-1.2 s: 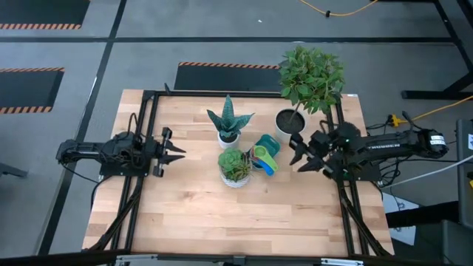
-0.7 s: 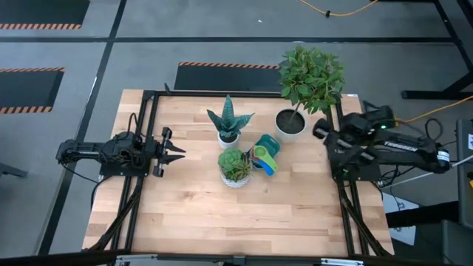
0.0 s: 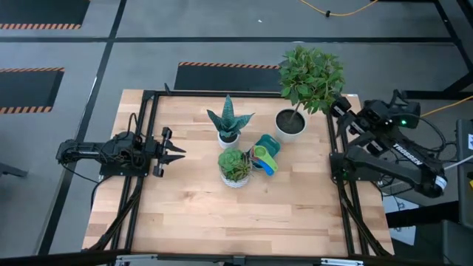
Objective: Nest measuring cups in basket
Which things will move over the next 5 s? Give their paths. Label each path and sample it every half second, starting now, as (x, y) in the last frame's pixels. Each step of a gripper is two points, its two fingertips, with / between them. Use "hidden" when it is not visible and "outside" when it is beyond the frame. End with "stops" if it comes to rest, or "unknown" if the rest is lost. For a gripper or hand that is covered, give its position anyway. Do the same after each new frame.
robot's right gripper: (345, 145)/(336, 137) (330, 144)/(323, 136) (315, 159)/(308, 153) (314, 168)/(307, 161) (320, 162)/(315, 154) (316, 160)/(312, 152) (304, 150)/(303, 142) (301, 151)/(300, 143) (296, 147)/(297, 140) stops

